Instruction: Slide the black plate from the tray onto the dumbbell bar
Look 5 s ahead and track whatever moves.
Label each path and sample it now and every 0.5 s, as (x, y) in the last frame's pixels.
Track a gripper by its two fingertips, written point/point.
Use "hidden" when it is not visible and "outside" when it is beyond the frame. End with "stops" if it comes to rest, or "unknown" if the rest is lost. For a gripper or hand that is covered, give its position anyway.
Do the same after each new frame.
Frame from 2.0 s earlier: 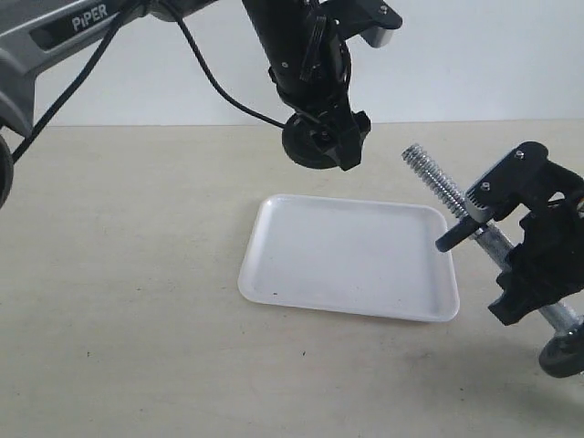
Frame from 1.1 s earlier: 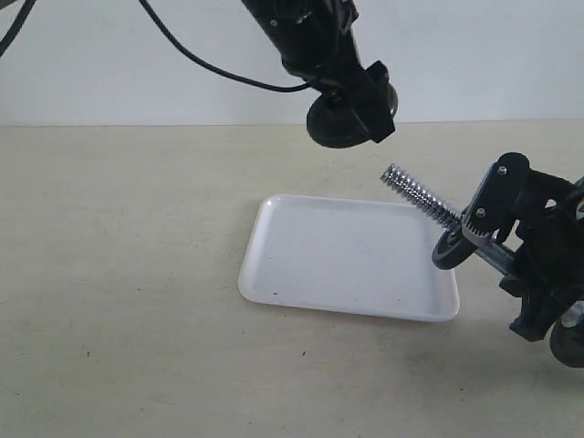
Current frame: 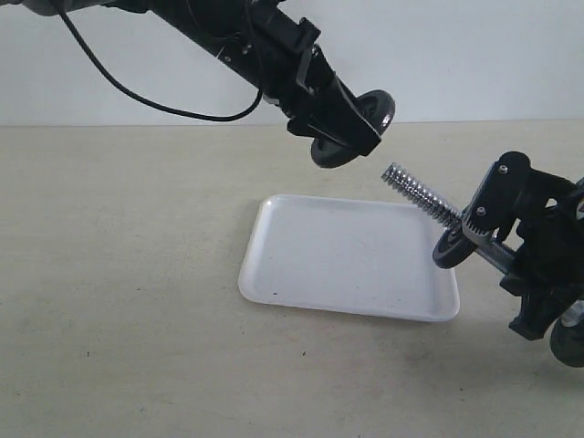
black weight plate: (353, 129) (352, 134) (349, 117) (349, 126) (349, 148) (364, 151) (372, 150) (385, 157) (388, 164) stops
robot's left gripper: (356, 111)/(372, 143) (356, 113)/(367, 147) (352, 100)/(367, 127) (349, 117)/(372, 131) (347, 142)/(374, 146) (359, 147)/(391, 144) (368, 146)/(400, 142) (377, 160)/(409, 157) (382, 161)/(413, 158) (387, 155)/(418, 149) (387, 155)/(417, 150)

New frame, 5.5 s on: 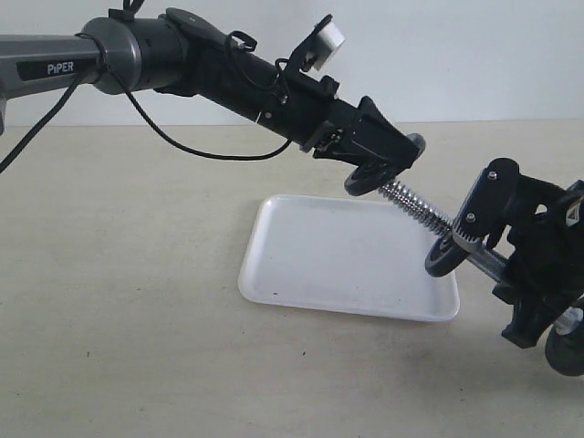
black weight plate: (385, 164) (382, 168) (382, 168) (378, 174) (380, 172) (383, 167) (390, 159) (393, 158) (397, 159) stops
chrome dumbbell bar with plates: (516, 283) (516, 284) (516, 284) (516, 284) (516, 283) (516, 282) (511, 267) stops
robot's left gripper: (382, 161)/(412, 159) (380, 163)/(410, 162) (380, 163)/(410, 163) (374, 170)/(404, 172) (375, 169)/(406, 169) (380, 164)/(411, 160) (384, 157)/(416, 151) (390, 155)/(423, 150) (392, 156)/(425, 151) (394, 155)/(428, 149) (395, 153)/(432, 144)
robot's right gripper: (502, 293)/(511, 274) (502, 294)/(511, 275) (503, 294)/(511, 275) (503, 295)/(512, 276) (503, 295)/(512, 276) (502, 294)/(512, 275) (500, 281)/(511, 263) stops

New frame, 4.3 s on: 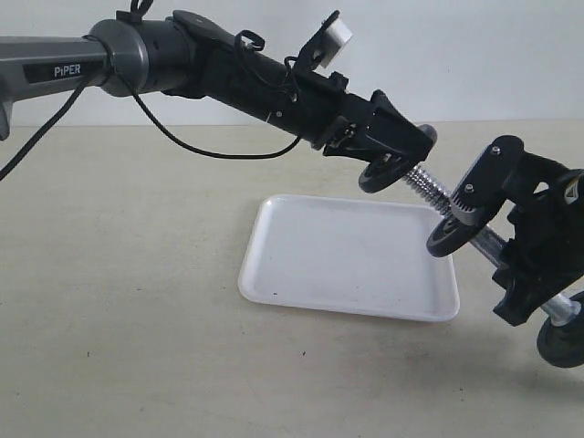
black weight plate: (398, 159) (398, 159) (398, 162) (400, 161) (405, 162) (405, 164) (410, 176) (423, 196) (436, 217) (440, 226) (440, 226)
chrome dumbbell bar with plates: (515, 266) (515, 266) (515, 267) (516, 267) (519, 273) (520, 274) (522, 278) (523, 280) (524, 283) stops
white rectangular tray: (349, 257) (349, 257) (349, 257) (349, 257) (349, 257) (349, 257) (350, 258) (355, 259) (360, 260) stops
robot's left gripper: (393, 155)/(426, 150) (394, 155)/(428, 149) (397, 150)/(437, 138) (400, 147)/(441, 132) (404, 147)/(443, 131) (403, 149)/(442, 133) (402, 144)/(443, 127) (401, 143)/(442, 127) (386, 163)/(427, 157) (382, 165)/(424, 160) (379, 165)/(422, 159)
robot's right gripper: (502, 281)/(513, 263) (502, 281)/(514, 263) (503, 281)/(514, 264) (505, 281)/(516, 263) (509, 286)/(521, 269) (510, 287)/(522, 269) (510, 288)/(523, 272) (502, 246)/(510, 236) (477, 34)/(477, 34) (477, 34)/(477, 34) (477, 40)/(477, 40)

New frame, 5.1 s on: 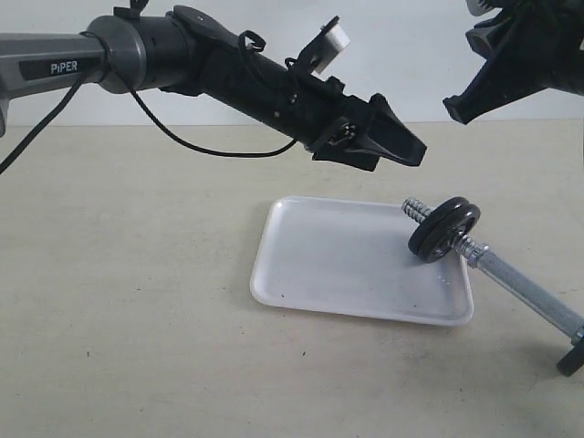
robot's left gripper: (378, 164)/(420, 158) (373, 167)/(381, 166) (366, 166)/(368, 166) (341, 160)/(343, 161) (299, 131)/(301, 133) (276, 159)/(278, 160) (220, 133)/(222, 135) (116, 160)/(120, 162) (51, 182)/(55, 184) (52, 206)/(56, 208) (52, 206)/(56, 208)
robot's right gripper: (477, 40)/(477, 40) (477, 40)/(478, 40) (477, 51)/(478, 51) (493, 90)/(494, 90) (487, 189)/(487, 189) (501, 213)/(501, 213) (501, 212)/(501, 211) (496, 215)/(497, 215) (498, 224)/(499, 223) (485, 239)/(512, 223) (460, 302)/(522, 263)

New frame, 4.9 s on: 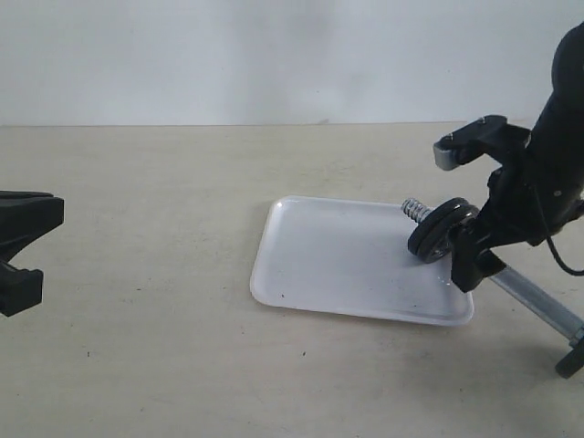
black weight plate: (440, 226) (437, 228) (439, 229) (442, 226) (443, 222) (443, 222) (442, 221) (442, 219) (465, 207) (492, 192) (520, 176)
chrome dumbbell bar with plates: (522, 287) (519, 291) (516, 293) (513, 292) (510, 287) (509, 286) (507, 286) (508, 285) (522, 274) (538, 262) (555, 249)
robot's right gripper: (461, 287)/(524, 248) (487, 290)/(503, 280) (474, 307)/(502, 290) (475, 297)/(490, 289) (471, 290)/(486, 282) (469, 287)/(485, 280) (468, 283)/(484, 275) (468, 282)/(484, 274) (472, 259)/(488, 251) (483, 234)/(501, 227) (527, 229)/(547, 224)

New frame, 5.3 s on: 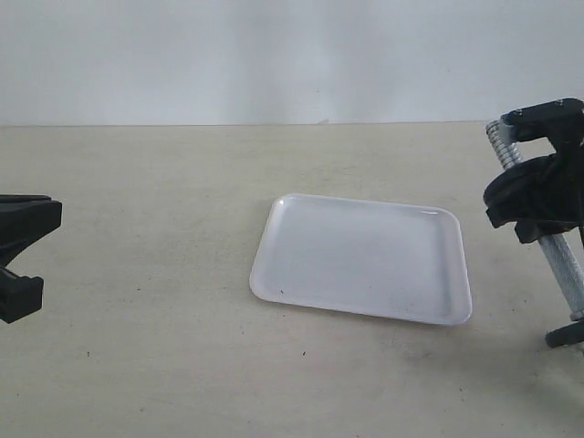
black weight plate: (522, 181) (512, 214) (510, 211) (507, 207) (501, 207) (497, 207) stops
chrome dumbbell bar with plates: (557, 252) (547, 273) (537, 273) (535, 269) (527, 269) (527, 270) (523, 269) (519, 269) stops
robot's left gripper: (50, 209)/(54, 211) (50, 209)/(54, 211) (50, 209)/(54, 211) (49, 208)/(54, 210) (49, 208)/(54, 210) (49, 207)/(53, 209) (49, 207)/(53, 209) (49, 207)/(53, 209) (49, 207)/(53, 209) (49, 207)/(53, 209) (24, 173)/(29, 175)
robot's right gripper: (524, 236)/(543, 232) (514, 260)/(533, 258) (503, 250)/(523, 251) (501, 248)/(520, 248) (493, 246)/(512, 248) (492, 247)/(511, 248) (482, 231)/(517, 233) (469, 239)/(530, 243) (469, 234)/(532, 239) (491, 197)/(551, 201) outside

